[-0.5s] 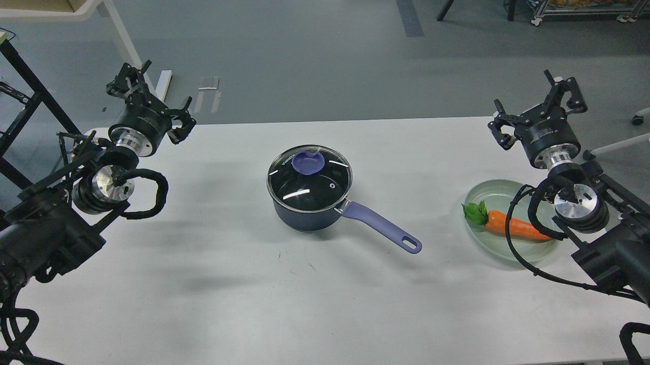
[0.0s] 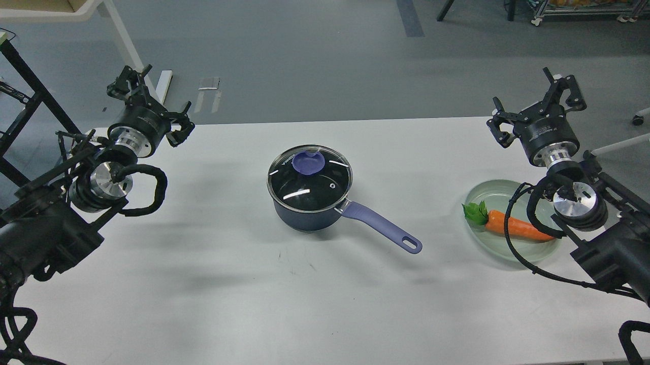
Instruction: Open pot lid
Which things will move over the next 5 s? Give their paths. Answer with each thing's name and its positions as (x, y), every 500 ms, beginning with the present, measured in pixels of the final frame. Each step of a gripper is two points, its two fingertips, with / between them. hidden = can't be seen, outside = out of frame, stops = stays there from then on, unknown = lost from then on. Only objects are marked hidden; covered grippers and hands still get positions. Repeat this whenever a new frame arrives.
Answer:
glass lid with purple knob: (310, 177) (310, 177) (310, 177) (310, 177) (309, 178) (308, 179) (305, 179) (302, 179) (300, 180) stops
robot's left gripper: (151, 69)/(186, 102) (159, 66)/(193, 101) (143, 64)/(179, 99) (118, 56)/(156, 92) (115, 55)/(153, 90) (107, 51)/(146, 88) (131, 27)/(163, 70) (289, 40)/(267, 60) (315, 146)/(286, 124) (316, 172)/(289, 147) (310, 173)/(293, 157)
robot's right gripper: (548, 69)/(501, 96) (530, 31)/(494, 73) (405, 56)/(425, 86) (359, 202)/(384, 185) (376, 234)/(394, 217) (376, 238)/(388, 226) (377, 233)/(381, 228) (373, 229)/(377, 225) (371, 230)/(375, 226) stops

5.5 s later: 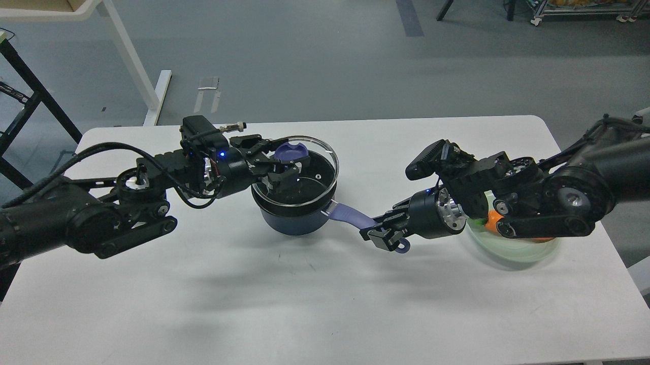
glass lid with purple knob: (295, 170) (198, 184) (127, 197) (141, 203) (141, 195) (139, 201) (140, 205) stops
robot's left gripper: (306, 158)/(293, 146) (189, 149)/(176, 142) (138, 184)/(123, 176) (153, 190)/(136, 182) (157, 192)/(125, 179) (152, 187)/(119, 177) (149, 190)/(131, 184) (154, 192)/(121, 181) (135, 129)/(101, 135) (114, 72)/(109, 105) (152, 60)/(174, 97)
robot's right gripper: (365, 231)/(370, 226) (366, 227)/(371, 222) (366, 228)/(371, 223) (366, 227)/(371, 222) (365, 229)/(373, 221) (365, 229)/(373, 221) (365, 229)/(373, 221) (363, 234)/(377, 220) (358, 223)/(384, 201) (411, 30)/(433, 50) (517, 7)/(497, 52)

